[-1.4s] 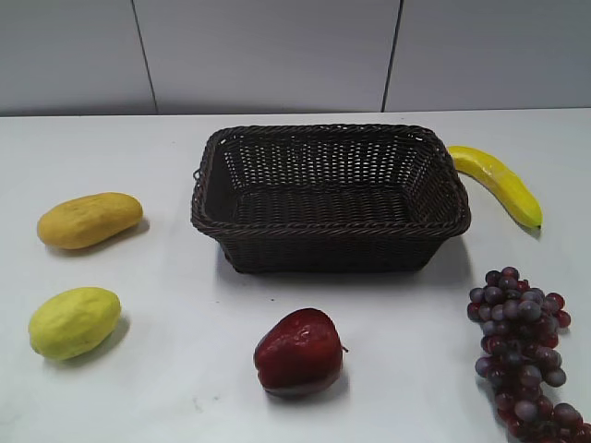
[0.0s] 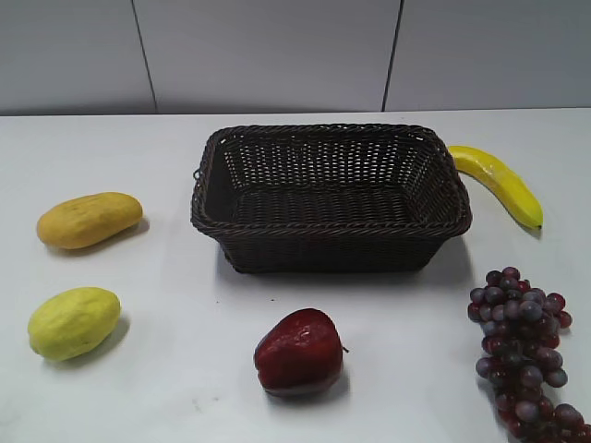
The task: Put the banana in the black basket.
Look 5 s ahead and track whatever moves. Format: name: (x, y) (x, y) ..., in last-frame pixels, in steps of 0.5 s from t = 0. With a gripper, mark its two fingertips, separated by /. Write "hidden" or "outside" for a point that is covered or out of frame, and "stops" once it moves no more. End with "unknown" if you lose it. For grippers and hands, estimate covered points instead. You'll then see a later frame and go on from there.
yellow banana: (500, 181) (500, 181) (500, 181) (500, 181) (508, 167) (518, 118) (460, 85) (364, 134) (347, 194) (347, 207) (347, 207)
robot's right gripper: outside (577, 114)/outside (497, 145)/(531, 131) (479, 186)/(509, 171) (487, 183)/(506, 174) (523, 107)/(548, 98) (422, 83)/(440, 64) (339, 153)/(343, 132) (330, 205)/(337, 168) (364, 119)/(391, 85) (504, 122)/(552, 116)

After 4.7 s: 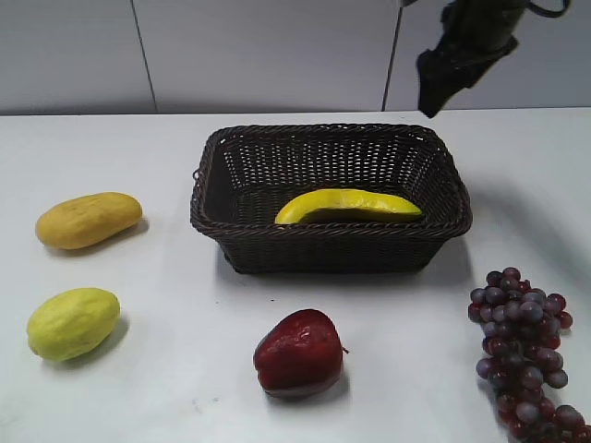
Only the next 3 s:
robot's right gripper: (421, 110)/(456, 86) (519, 158)/(568, 152) (582, 240)/outside outside outside outside unknown

